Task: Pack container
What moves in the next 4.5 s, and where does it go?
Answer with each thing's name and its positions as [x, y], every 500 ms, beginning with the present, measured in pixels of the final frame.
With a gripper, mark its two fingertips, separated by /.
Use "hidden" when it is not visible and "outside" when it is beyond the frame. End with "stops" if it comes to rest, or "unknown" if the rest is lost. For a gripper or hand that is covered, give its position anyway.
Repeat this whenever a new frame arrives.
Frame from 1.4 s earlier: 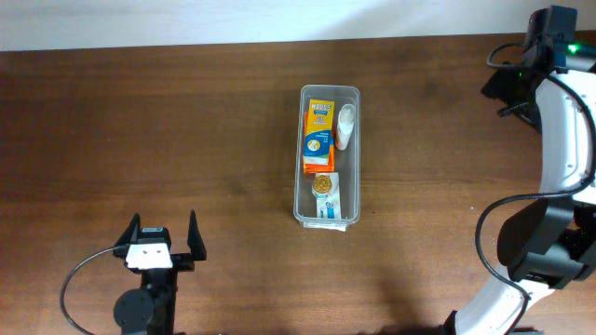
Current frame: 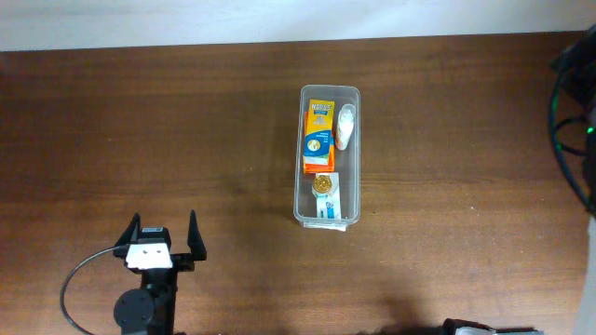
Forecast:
robot's right gripper: [579, 34]/outside [512, 73]/[574, 94] [468, 164]/[527, 172] [453, 186]/[511, 189] [433, 191]/[488, 189] [424, 196]/[476, 192] [417, 204]/[466, 200] stops

